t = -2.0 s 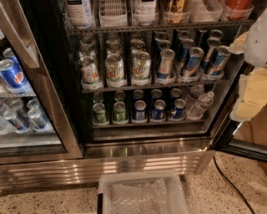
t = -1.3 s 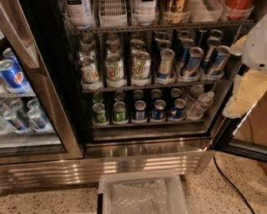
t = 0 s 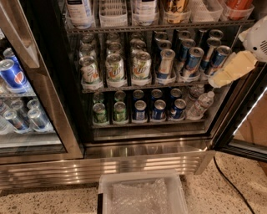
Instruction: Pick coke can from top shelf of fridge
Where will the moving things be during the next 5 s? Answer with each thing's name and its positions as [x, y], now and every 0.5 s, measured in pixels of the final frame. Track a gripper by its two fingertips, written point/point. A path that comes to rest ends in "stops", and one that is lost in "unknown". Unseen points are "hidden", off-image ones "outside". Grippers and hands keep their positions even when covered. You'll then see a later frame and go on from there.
robot gripper with yellow fingers: [211, 83]/[230, 48] [210, 71]/[228, 46] [208, 59]/[225, 44] [209, 55]/[225, 41] [206, 43]/[222, 33] [209, 33]/[222, 24] [209, 29]/[222, 21] [214, 21]/[223, 13] [229, 8]/[230, 3] [230, 5]/[231, 2] [230, 2]/[232, 1]

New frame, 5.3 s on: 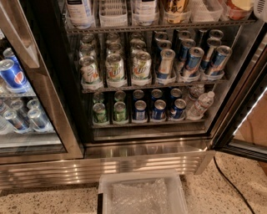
robot gripper with yellow fingers: [231, 0]/[233, 0] [223, 0]/[230, 0] [220, 0]/[227, 0] [220, 0]/[225, 0] [219, 0]/[224, 0] [219, 0]/[223, 0] [220, 0]/[224, 0] stops

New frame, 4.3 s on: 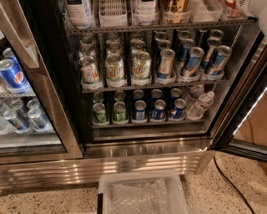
red coke can: [239, 3] [239, 2] [239, 1] [239, 0] [239, 0] [239, 0] [237, 0] [230, 1] [216, 4] [202, 7] [193, 9]
robot gripper with yellow fingers: [223, 0]/[227, 0] [223, 0]/[226, 0] [223, 0]/[226, 0] [224, 0]/[227, 0] [225, 0]/[228, 0] [225, 0]/[228, 0] [222, 0]/[225, 0] [214, 0]/[218, 0] [199, 0]/[204, 0] [185, 0]/[191, 0] [175, 1]/[181, 0]

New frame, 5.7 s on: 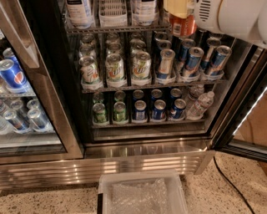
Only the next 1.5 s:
red coke can: [184, 13] [183, 27] [179, 36] [174, 41]
robot gripper with yellow fingers: [164, 4]/[170, 0] [162, 23]/[169, 17] [157, 33]/[164, 26] [154, 37]/[161, 29]

